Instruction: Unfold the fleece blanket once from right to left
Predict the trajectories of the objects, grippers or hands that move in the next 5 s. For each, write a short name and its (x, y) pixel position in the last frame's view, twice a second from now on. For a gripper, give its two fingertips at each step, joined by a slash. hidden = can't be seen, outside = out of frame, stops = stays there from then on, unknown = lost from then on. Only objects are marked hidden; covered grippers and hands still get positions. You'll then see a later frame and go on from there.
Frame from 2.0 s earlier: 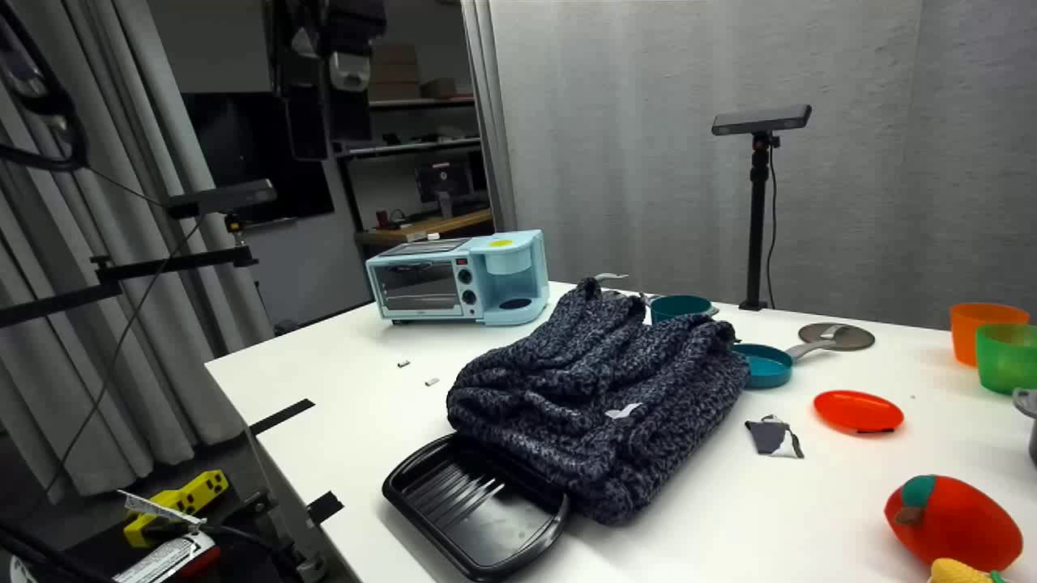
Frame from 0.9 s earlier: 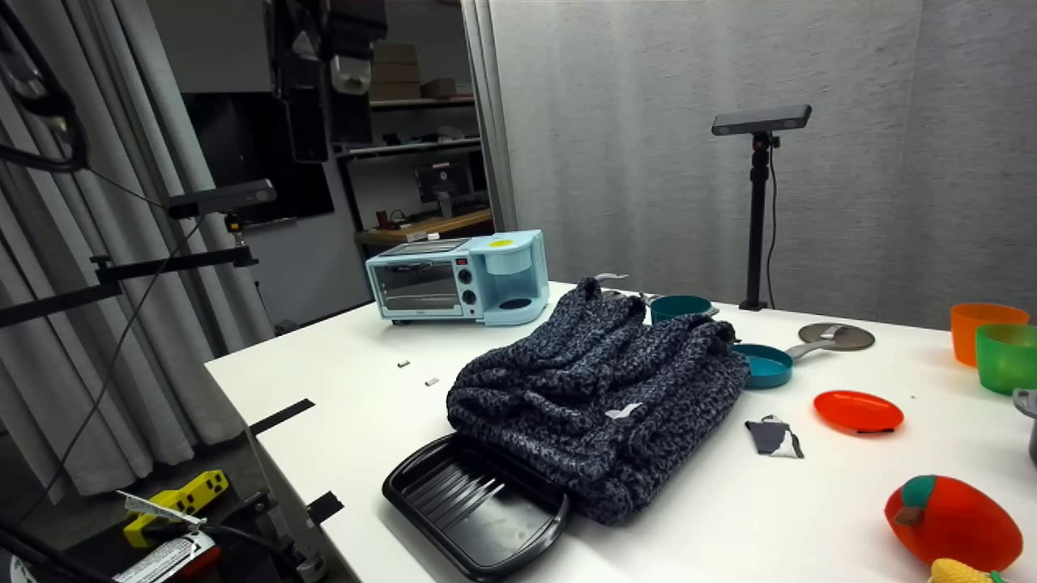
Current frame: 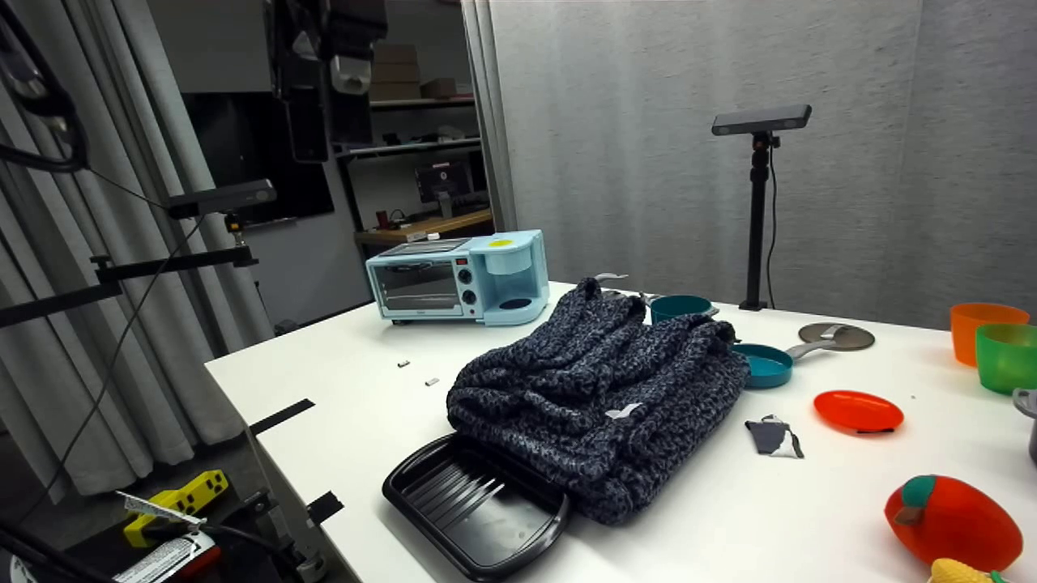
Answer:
gripper: (347, 139)/(312, 159) (347, 144)/(312, 163) (391, 182)/(346, 194) (463, 248)/(408, 249) (490, 263)/(436, 260) (492, 263)/(438, 260) (506, 265)/(452, 264) (521, 256)/(469, 256) (522, 260)/(470, 259) (561, 275)/(508, 273) (564, 287)/(513, 284)

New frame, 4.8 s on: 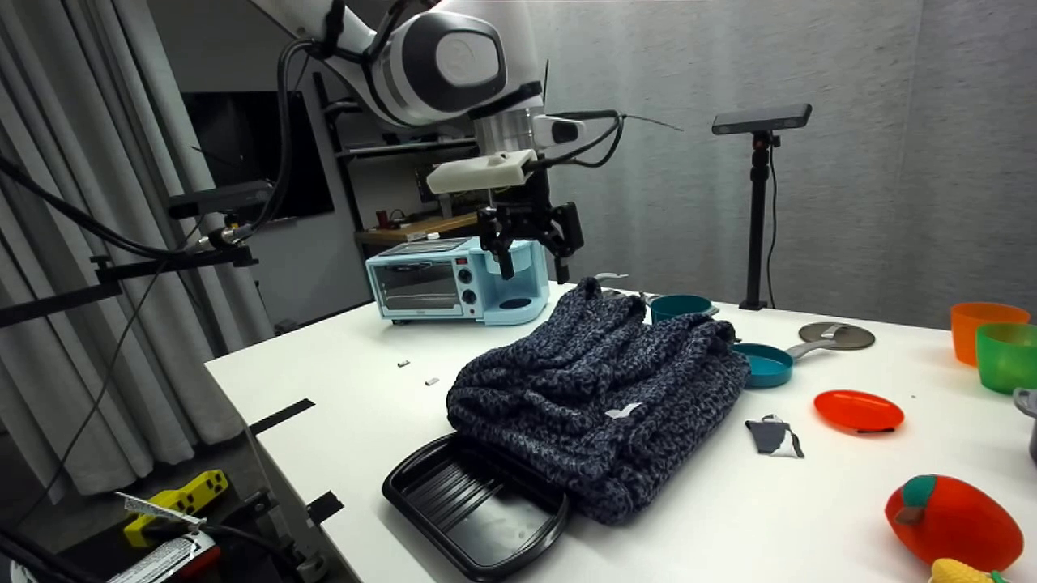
gripper: (563, 283)/(512, 280) (575, 283)/(524, 281) (578, 282)/(528, 281) (576, 285)/(527, 283) (575, 286)/(527, 283) (575, 286)/(527, 283) (615, 307)/(565, 305) (638, 355)/(587, 348) (623, 343)/(576, 336) (616, 346)/(570, 337) (598, 349)/(571, 342)

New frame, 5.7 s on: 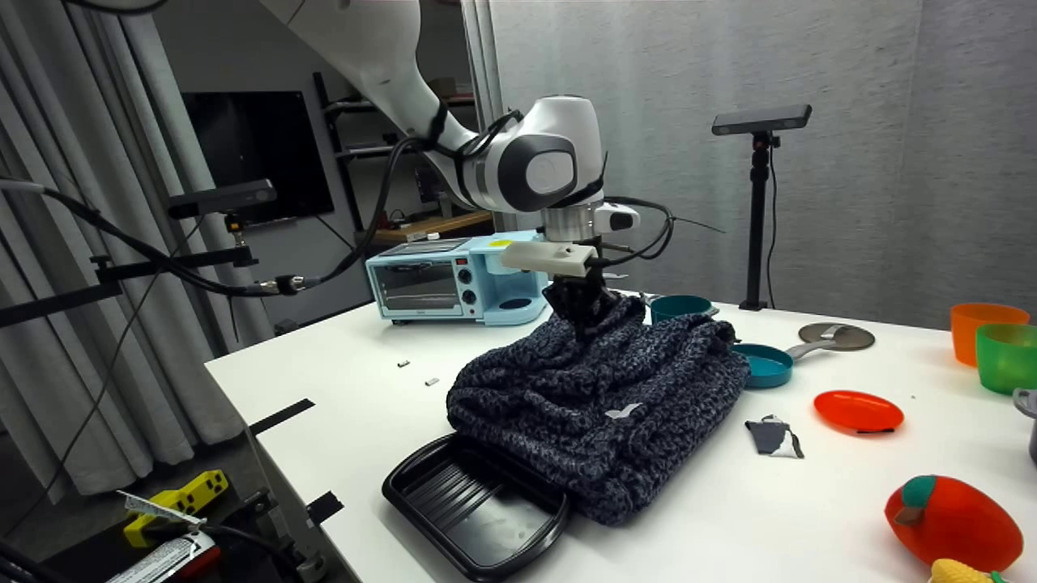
dark blue fleece blanket: (596, 397) (596, 397) (596, 397) (596, 397) (596, 397) (596, 397) (596, 397) (598, 400) (581, 390) (558, 378) (544, 372)
gripper: (586, 347)/(584, 347) (590, 346)/(589, 346) (590, 348)/(588, 348) (596, 349)/(580, 347) (635, 345)/(597, 343) (642, 357)/(586, 355) (621, 359)/(568, 353) (617, 388)/(590, 380) (594, 372)/(590, 372) (550, 344)/(547, 344) (528, 324)/(525, 324)

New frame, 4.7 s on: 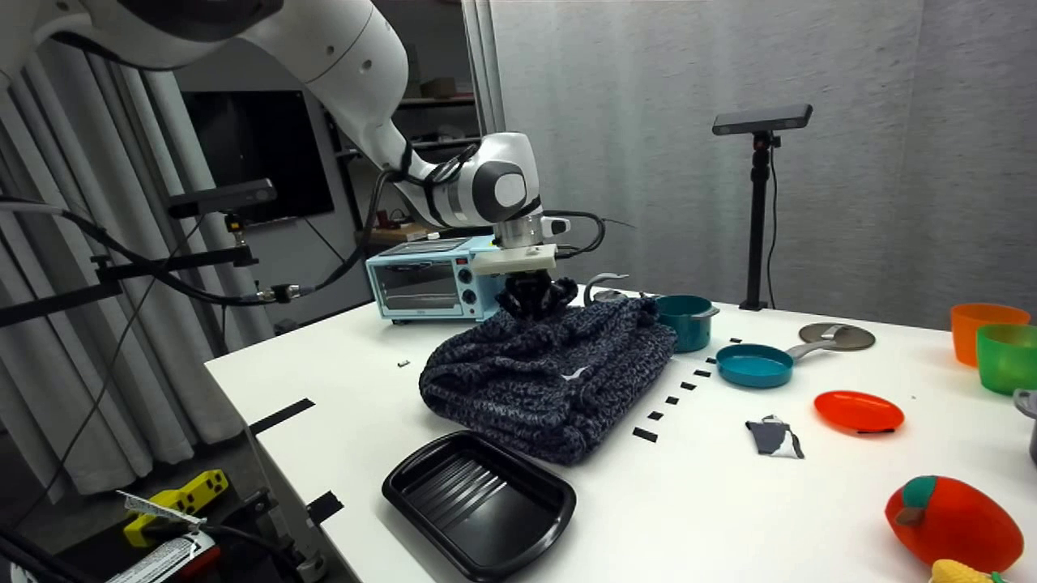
gripper: (540, 338)/(537, 338) (522, 321)/(519, 321) (491, 329)/(488, 329) (479, 328)/(476, 329) (483, 328)/(471, 330) (497, 324)/(461, 330) (517, 314)/(475, 326) (511, 301)/(471, 315) (508, 316)/(485, 322) (499, 326)/(496, 326) (462, 320)/(459, 320)

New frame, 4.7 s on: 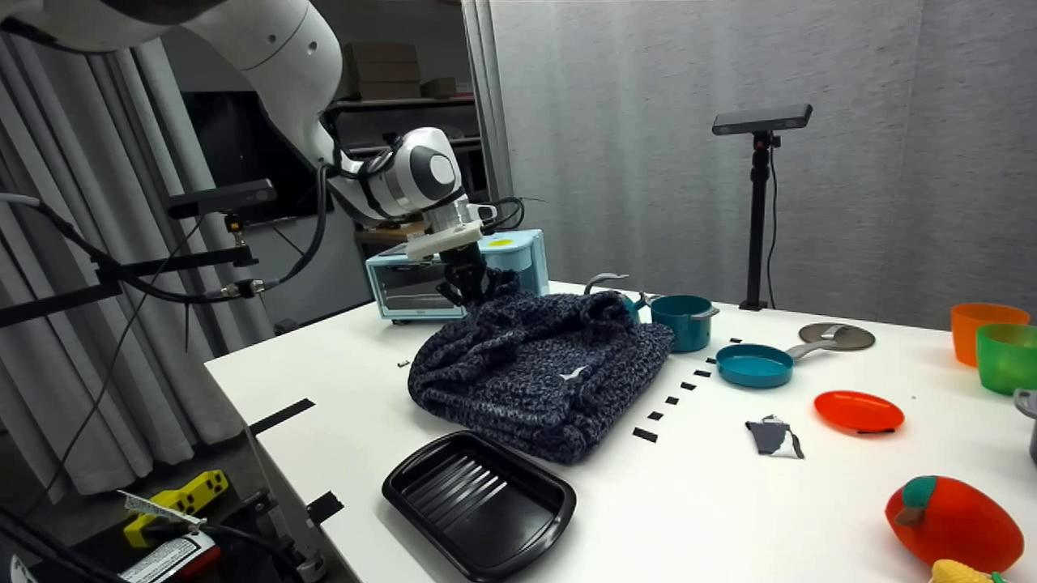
gripper: (486, 322)/(483, 323) (446, 320)/(443, 321) (447, 320)/(429, 325) (475, 305)/(435, 319) (490, 296)/(450, 312) (475, 292)/(435, 307) (455, 304)/(413, 315) (449, 316)/(407, 327) (450, 322)/(407, 332) (444, 334)/(402, 342) (435, 345)/(418, 348)

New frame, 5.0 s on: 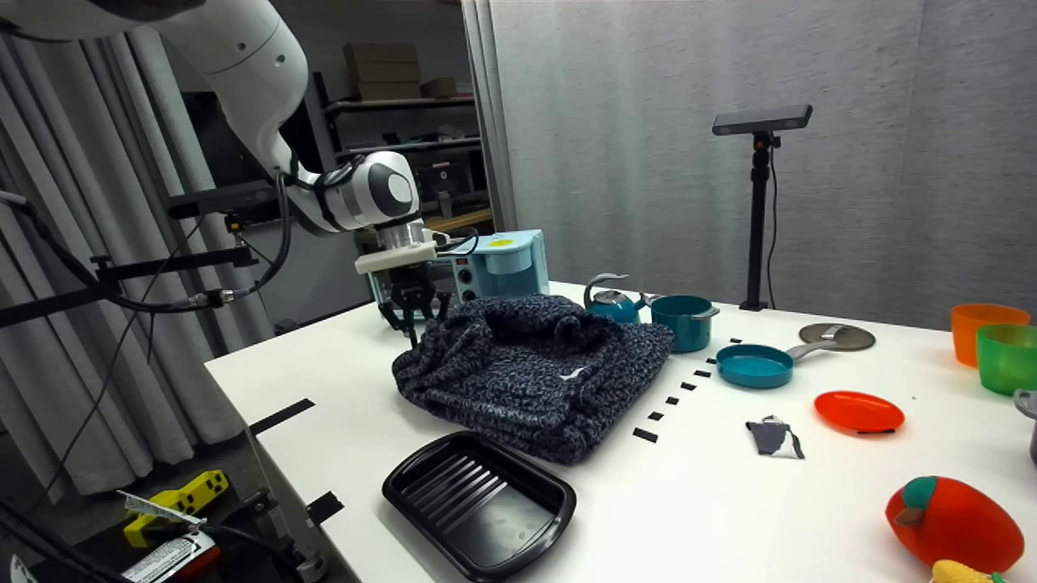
gripper: (435, 345)/(418, 348) (406, 345)/(404, 346) (384, 345)/(382, 345) (396, 342)/(375, 347) (424, 329)/(381, 338) (451, 313)/(409, 327) (471, 301)/(429, 319) (496, 317)/(458, 332) (493, 329)/(480, 332) (451, 326)/(450, 326) (406, 329)/(405, 329)

